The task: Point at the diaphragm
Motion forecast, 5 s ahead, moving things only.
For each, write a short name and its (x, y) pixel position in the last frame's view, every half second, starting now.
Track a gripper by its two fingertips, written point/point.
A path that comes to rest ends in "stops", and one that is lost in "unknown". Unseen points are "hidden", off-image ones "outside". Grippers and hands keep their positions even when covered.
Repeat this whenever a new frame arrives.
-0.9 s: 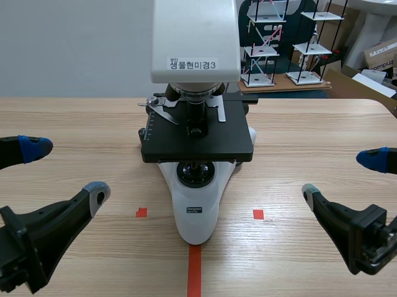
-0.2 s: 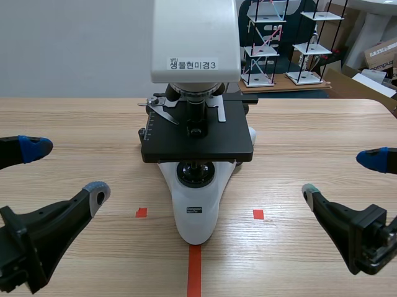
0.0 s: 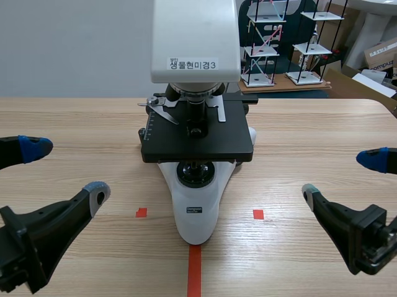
robot's left gripper: (49, 150)/(98, 184) (49, 151)/(98, 185) (55, 158)/(73, 171) (103, 222)/(103, 222) (168, 234)/(168, 234) (186, 208)/(186, 208) (176, 189)/(176, 189) stops

